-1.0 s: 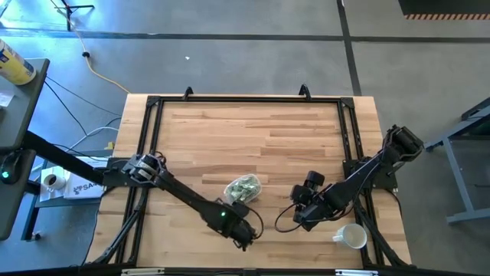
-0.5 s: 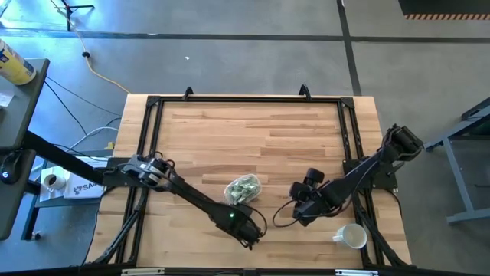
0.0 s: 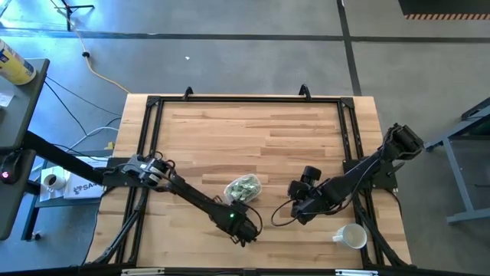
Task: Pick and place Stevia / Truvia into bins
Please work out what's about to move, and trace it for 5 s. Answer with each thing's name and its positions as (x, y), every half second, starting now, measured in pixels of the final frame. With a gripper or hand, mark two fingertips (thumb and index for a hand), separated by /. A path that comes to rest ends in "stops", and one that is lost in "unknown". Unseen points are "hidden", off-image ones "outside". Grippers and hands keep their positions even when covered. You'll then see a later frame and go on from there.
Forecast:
green and white sweetener packet: (234, 239) (232, 203) (230, 200) (233, 198) (236, 196) stops
green and white sweetener packet: hidden (253, 234) (253, 234) hidden hidden hidden (253, 235) hidden (243, 192) stops
robot's left gripper: (226, 219)/(227, 220) (236, 191)/(237, 192) (234, 194)/(236, 197) (220, 185)/(227, 195) (208, 185)/(214, 191) (192, 182)/(198, 187) (177, 177)/(184, 181) (195, 191)/(201, 194) (208, 189)/(212, 193) (230, 187)/(233, 191) (233, 198)/(234, 201)
robot's right gripper: (292, 195)/(296, 183) (290, 190)/(295, 177) (290, 192)/(295, 179) (273, 223)/(269, 209) (255, 238)/(249, 225) (259, 233)/(254, 225) (253, 212)/(253, 212) (252, 187)/(252, 186) (248, 182)/(247, 177) (268, 187)/(266, 177) (290, 188)/(291, 178)

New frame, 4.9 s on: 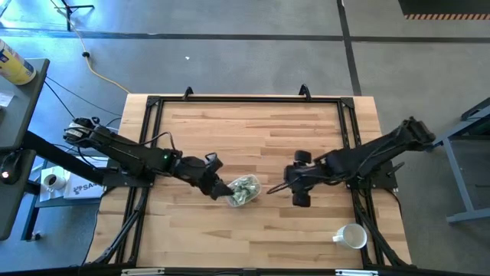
human hand: outside outside outside outside outside outside outside outside (0, 182)/(5, 165) (0, 174)/(7, 160) (0, 166)/(10, 156)
robot's left gripper: (232, 191)/(235, 194) (233, 185)/(231, 190) (208, 162)/(205, 167) (197, 157)/(194, 162) (198, 160)/(197, 165) (198, 160)/(197, 165) (198, 160)/(197, 165) (198, 160)/(197, 165) stops
robot's right gripper: (288, 187)/(288, 177) (295, 183)/(295, 173) (304, 148)/(306, 143) (312, 159)/(311, 150) (310, 168)/(308, 160) stops

